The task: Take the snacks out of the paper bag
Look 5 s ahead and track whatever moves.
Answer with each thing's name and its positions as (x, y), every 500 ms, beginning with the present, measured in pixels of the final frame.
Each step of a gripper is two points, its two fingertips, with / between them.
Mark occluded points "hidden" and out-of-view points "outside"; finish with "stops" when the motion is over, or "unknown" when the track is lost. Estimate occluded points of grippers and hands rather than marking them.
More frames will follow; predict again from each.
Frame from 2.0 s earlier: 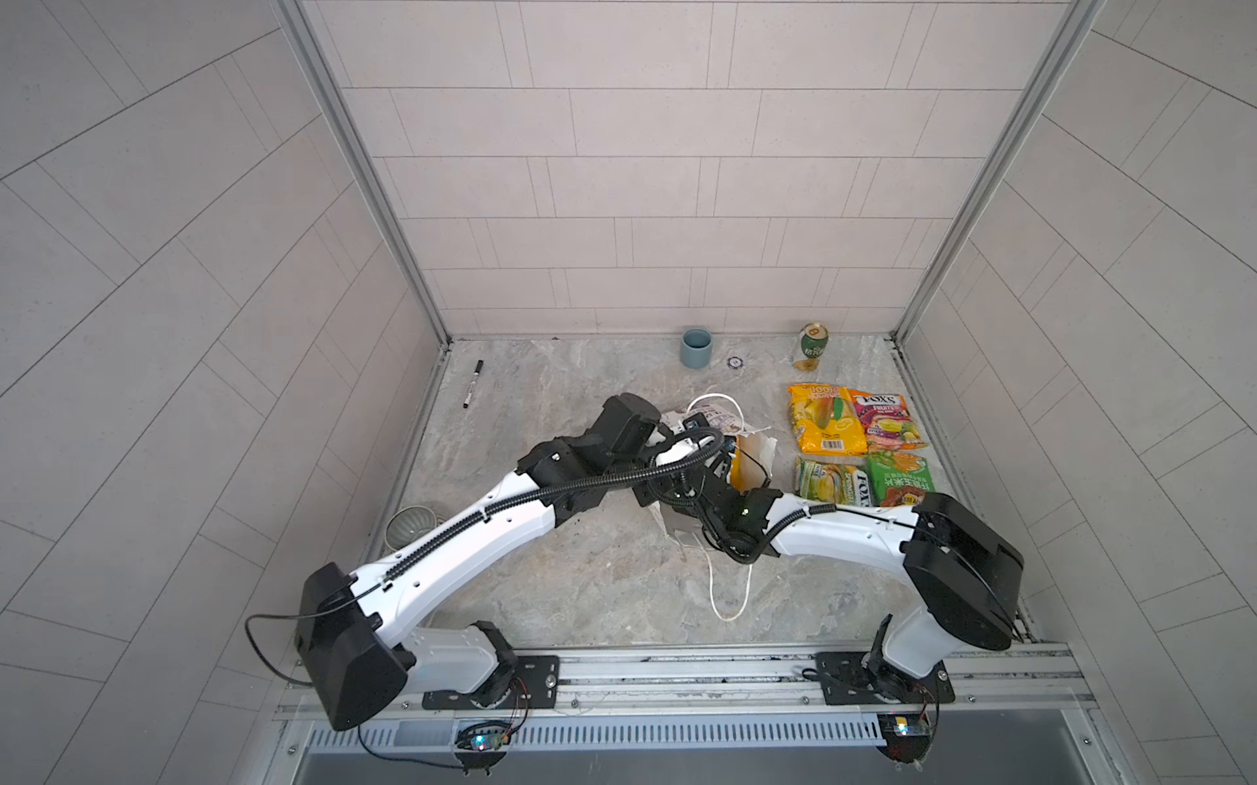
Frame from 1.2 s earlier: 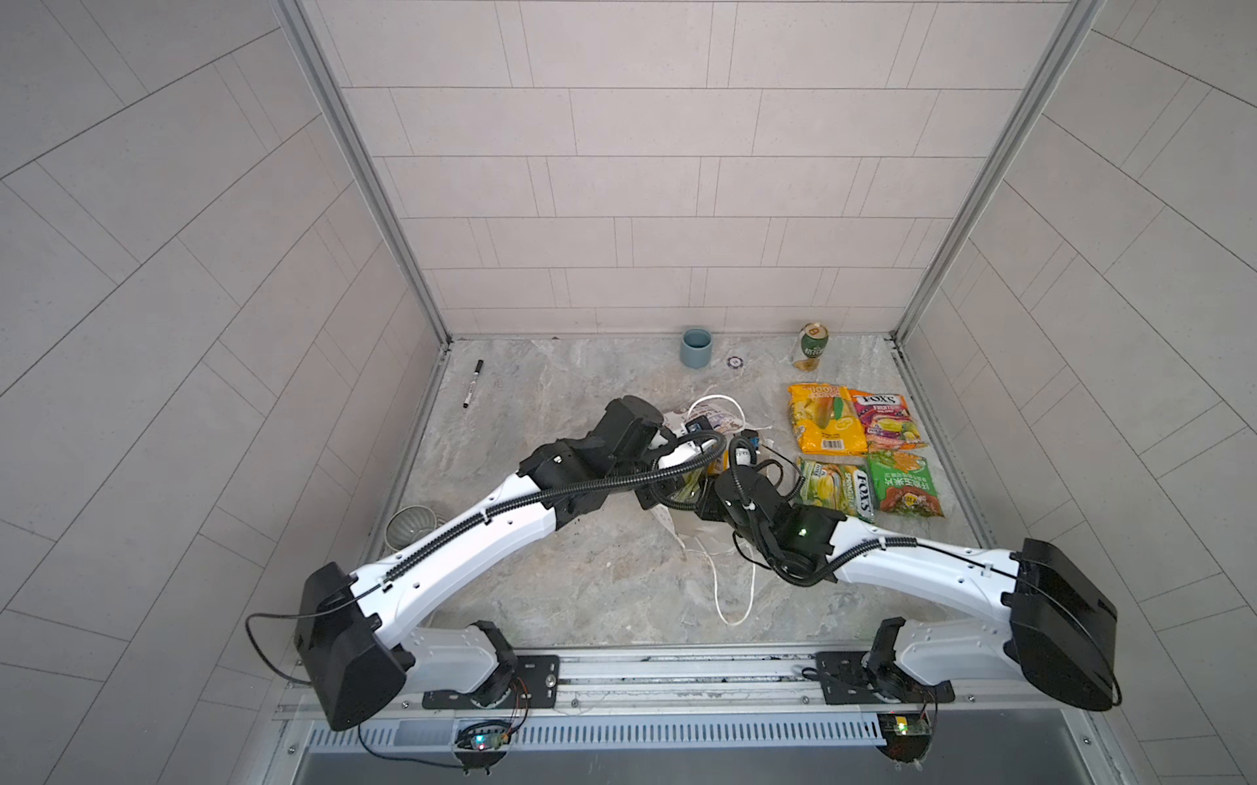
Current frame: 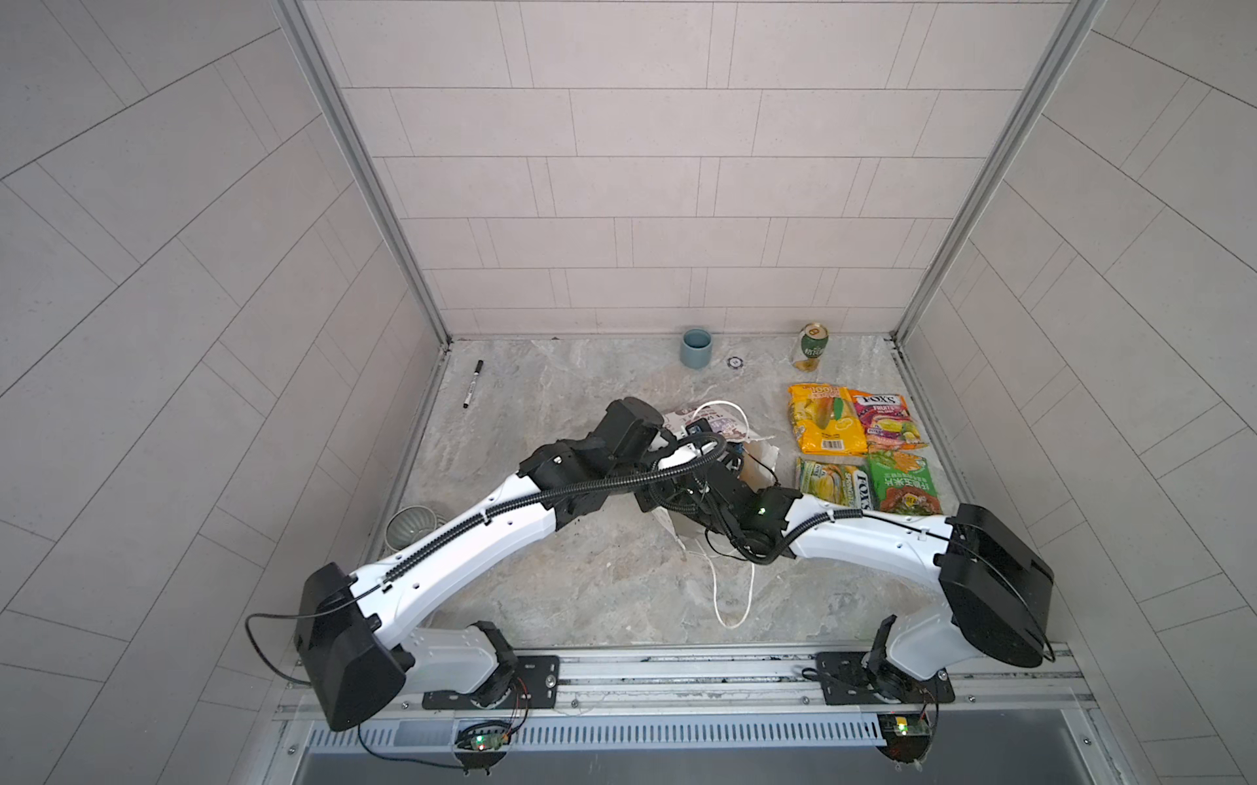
white paper bag: (709, 477) (711, 477) (705, 475) (703, 477) (697, 475) (697, 477) (699, 466) (699, 456) (676, 440) (674, 452) (672, 464)
green and yellow candy packet: hidden hidden hidden (692, 485) (697, 484) (721, 475) (754, 454) (779, 406) (788, 377) (765, 390) (745, 404)
orange-yellow snack pouch: hidden (727, 469) (726, 467) (722, 467) (713, 465) (709, 467) (714, 460) (707, 452) (687, 438) (688, 443) (690, 449)
left gripper: (689, 440)/(695, 445) (689, 439)/(695, 445) (684, 434)/(689, 440) (685, 436)/(691, 442) (686, 436)/(691, 442) (687, 436)/(693, 442) (682, 424)/(688, 429) (671, 409)/(677, 415) (666, 383)/(672, 389) (658, 401)/(664, 407) (651, 420)/(657, 426)
right gripper: (662, 481)/(682, 461) (668, 477)/(687, 460) (674, 474)/(682, 466) (677, 483)/(682, 478) (691, 492)/(695, 486) (721, 483)/(725, 477) (759, 460)/(763, 454) (784, 418)/(788, 412) (784, 389)/(788, 383) (765, 395)/(768, 389) (750, 401)/(752, 395)

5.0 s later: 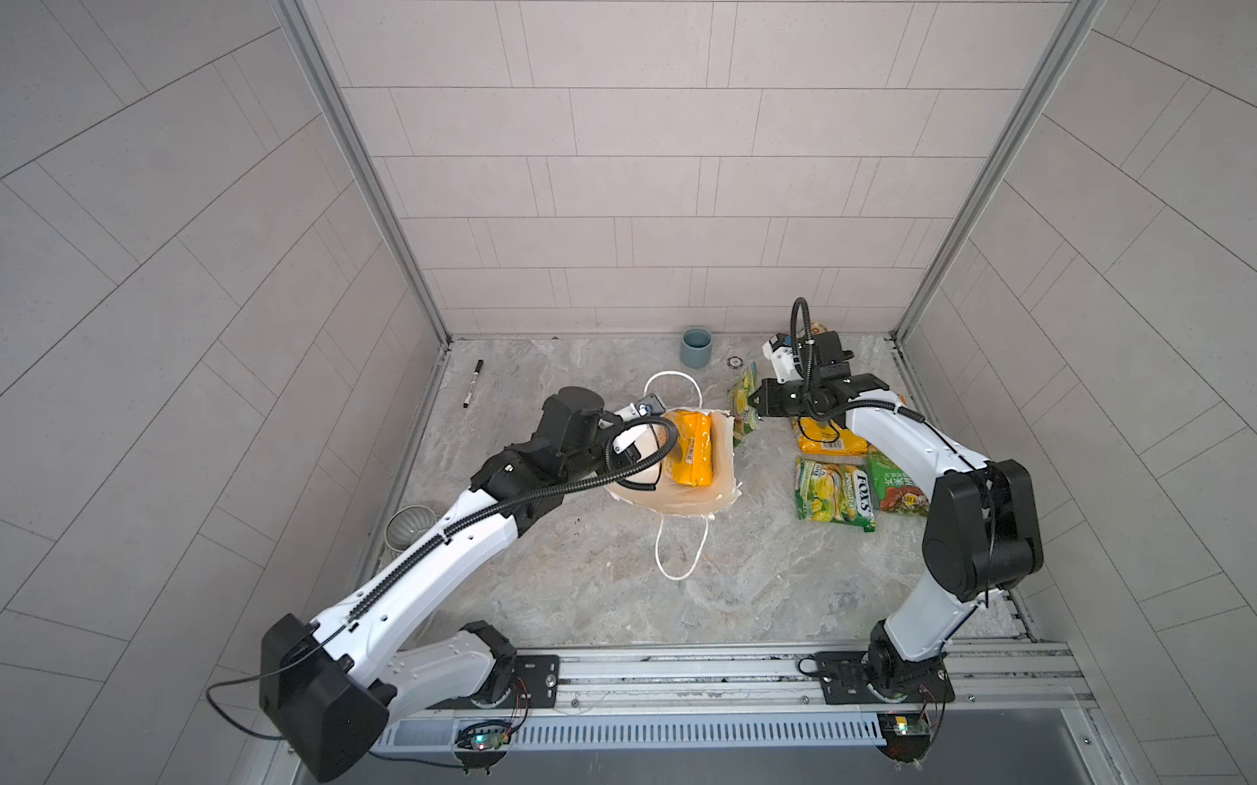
green and yellow candy packet: (744, 402) (756, 419) stops
left gripper: (650, 418)/(656, 424) (660, 447)/(666, 453) (660, 445)/(666, 451) (661, 439)/(667, 445) (662, 432)/(668, 438) (669, 432)/(675, 438) stops
right gripper: (748, 400)/(750, 394) (766, 409)/(768, 403) (770, 418)/(772, 412) (773, 420)/(774, 406) (776, 422)/(776, 399) (754, 461)/(767, 441) (726, 498)/(751, 482) (671, 509)/(702, 491) (669, 499)/(697, 481) (666, 487)/(692, 470) (662, 479)/(686, 462)

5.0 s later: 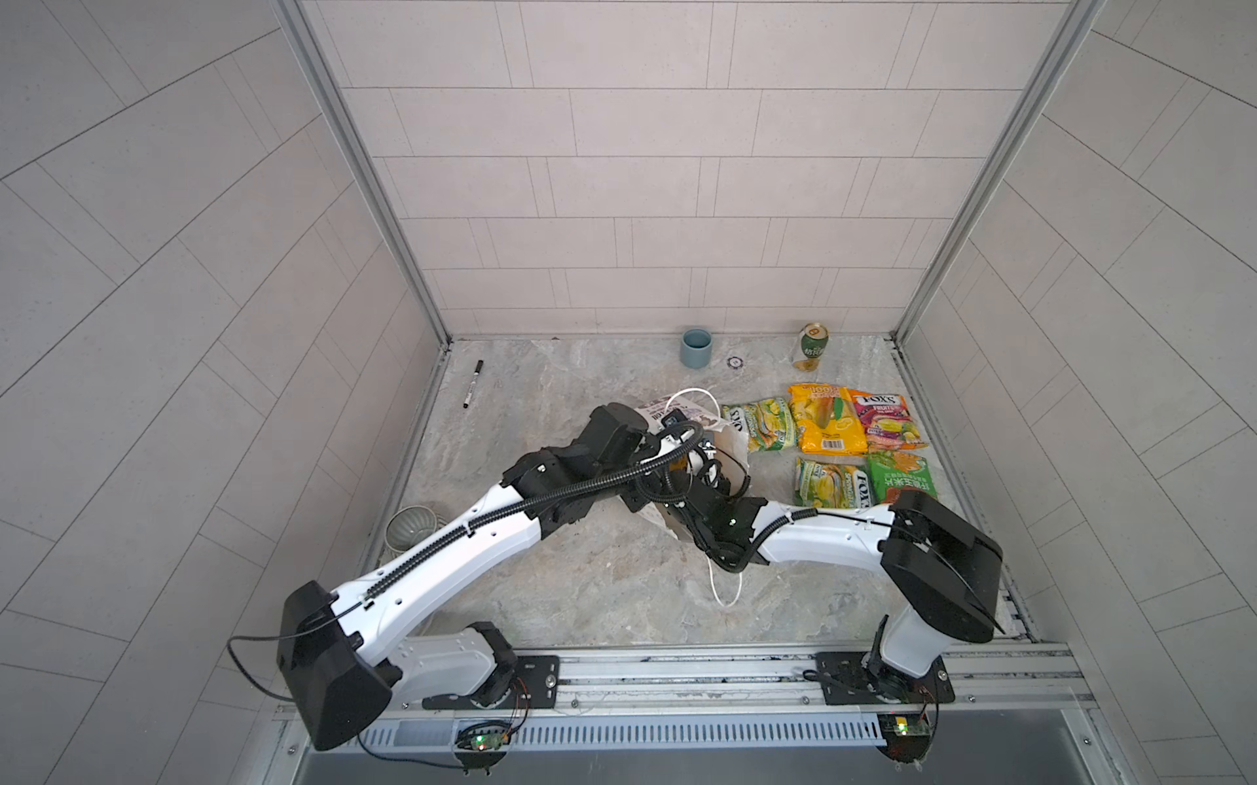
white paper bag: (687, 473) (685, 471) (679, 468) (674, 462) (669, 459) (666, 457) (663, 456) (663, 457) (668, 468) stops
right gripper: (662, 479)/(685, 461) (662, 479)/(680, 465) (666, 495)/(681, 485) (659, 508)/(681, 495) (655, 512)/(686, 500) (658, 500)/(688, 489) (661, 489)/(691, 477) (665, 483)/(690, 473) (674, 489)/(691, 476) (682, 485)/(704, 473) (671, 491)/(700, 478)

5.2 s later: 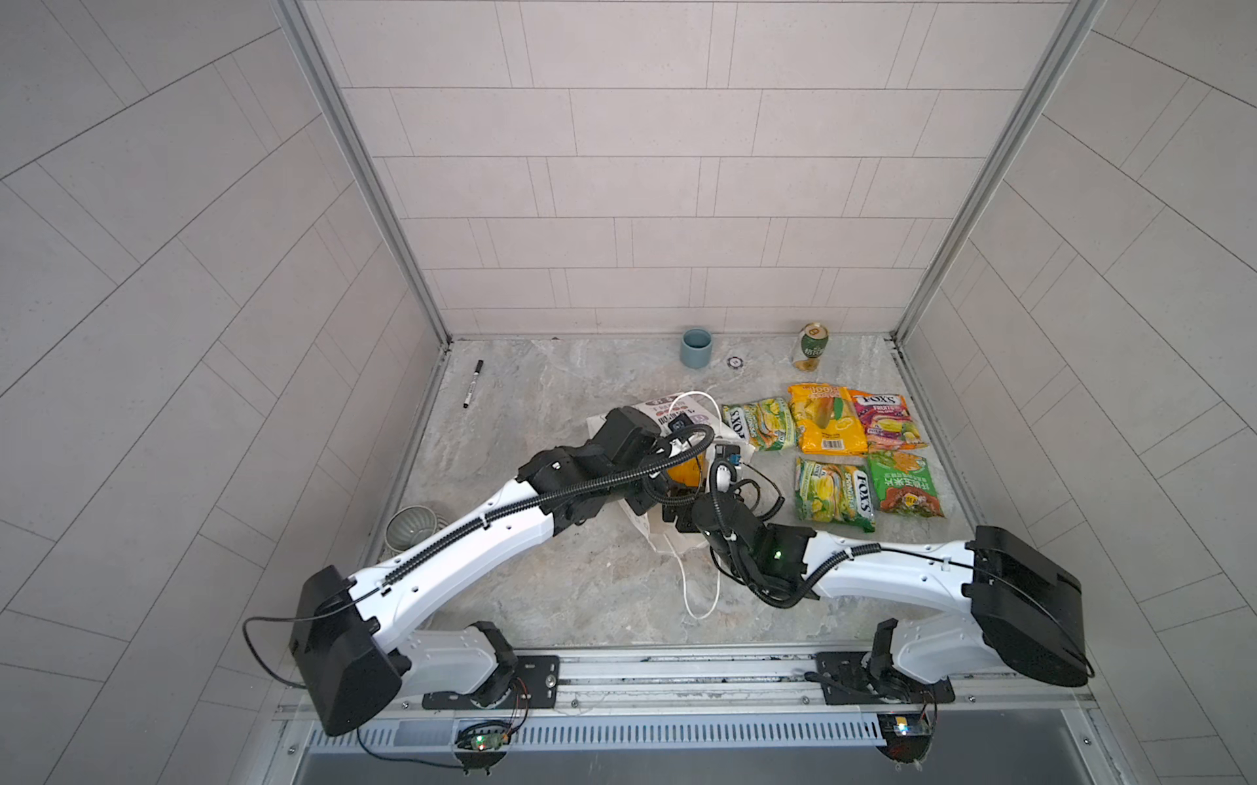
white paper bag: (670, 473) (670, 473) (667, 468) (664, 462) (660, 457) (657, 448) (638, 432) (642, 419) (645, 412) (641, 405) (632, 399)
orange-yellow snack pouch: (683, 469) (683, 469) (683, 468) (682, 467) (684, 470) (689, 468) (692, 486) (693, 525) (693, 540) stops
left gripper: (676, 434)/(682, 440) (676, 434)/(682, 440) (675, 432)/(681, 438) (674, 430)/(680, 436) (670, 424)/(676, 430) (665, 409)/(671, 415) (661, 388)/(666, 393) (649, 365)/(655, 371) (642, 353)/(648, 359) (632, 347)/(638, 352) (619, 342)/(625, 348)
right gripper: (662, 498)/(691, 483) (660, 495)/(687, 477) (665, 489)/(686, 475) (671, 484)/(684, 473) (680, 488)/(689, 481) (692, 482)/(701, 477) (707, 453)/(722, 449) (748, 404)/(770, 402) (779, 391)/(803, 392) (756, 445)/(779, 461) (727, 516)/(749, 514)

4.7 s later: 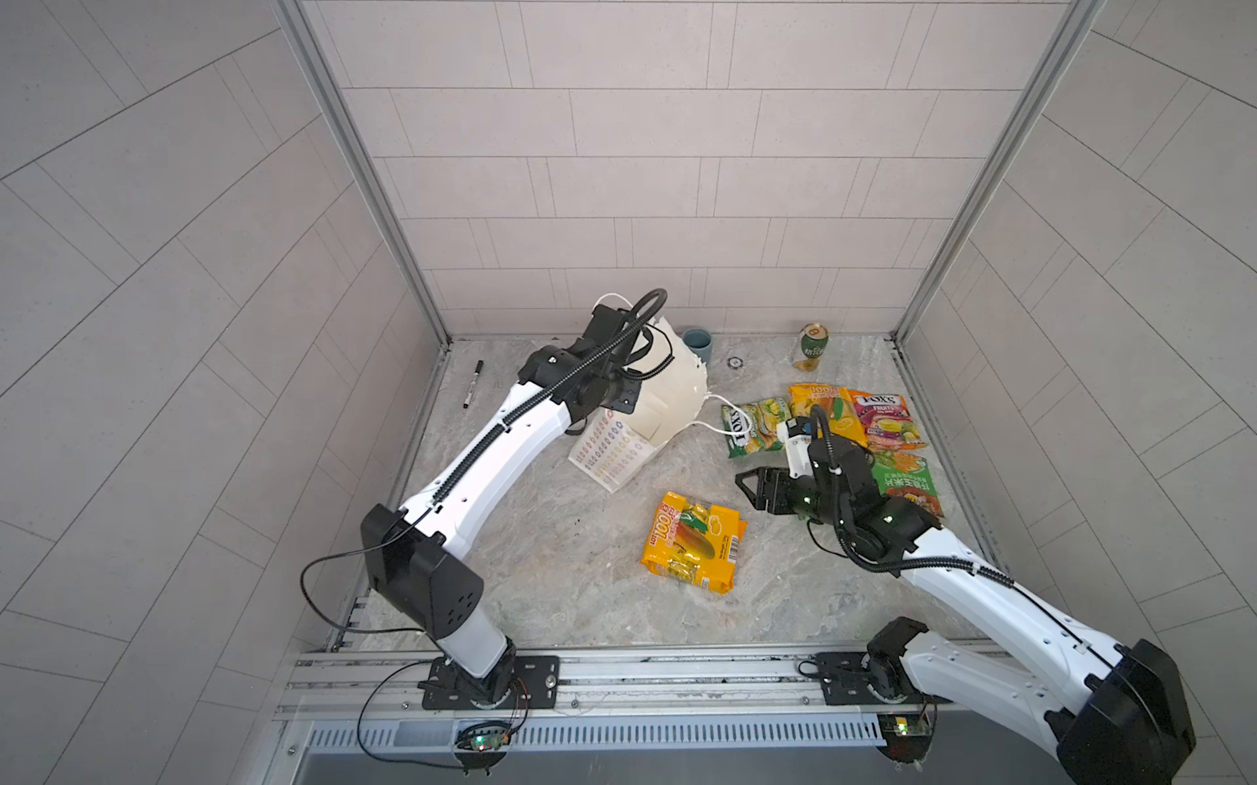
orange-yellow snack pouch: (693, 540) (693, 540) (695, 537) (707, 526) (727, 509) (746, 492) (757, 484) stops
left gripper: (626, 343)/(632, 349) (615, 341)/(621, 347) (613, 341)/(619, 347) (614, 341)/(619, 347) (615, 341)/(621, 346) (616, 341)/(622, 346) (617, 343)/(623, 347) (618, 347)/(624, 351) (619, 350)/(625, 354) (618, 349)/(627, 367) (591, 356)/(615, 385)
right gripper: (736, 477)/(758, 502) (721, 542)/(742, 522) (722, 536)/(735, 528) (731, 519)/(740, 515) (744, 494)/(751, 489) (757, 469)/(763, 464) (770, 461)/(777, 455) (783, 463)/(792, 457) (787, 440)/(789, 409) (778, 427)/(784, 395) (785, 422)/(792, 389)

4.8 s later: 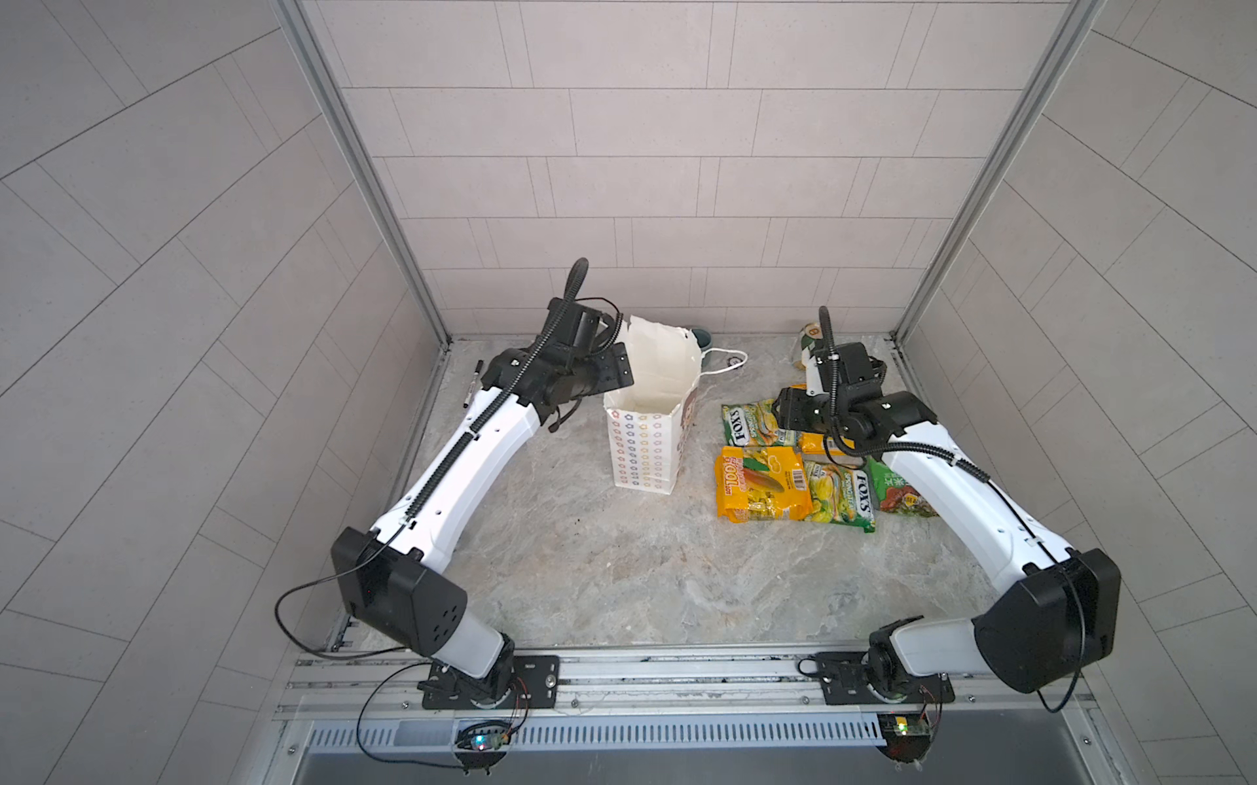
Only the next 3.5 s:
left gripper: (617, 341)/(631, 381) (553, 378)/(592, 391) (502, 416)/(559, 409) (470, 454)/(532, 439) (467, 456)/(532, 442) (472, 451)/(539, 437) (476, 445)/(546, 433) (479, 445)/(549, 433)
right gripper: (776, 422)/(784, 391) (798, 422)/(806, 386) (821, 433)/(840, 398) (847, 460)/(891, 436) (841, 462)/(895, 446) (828, 458)/(886, 448) (814, 454)/(878, 451) (811, 448)/(877, 445)

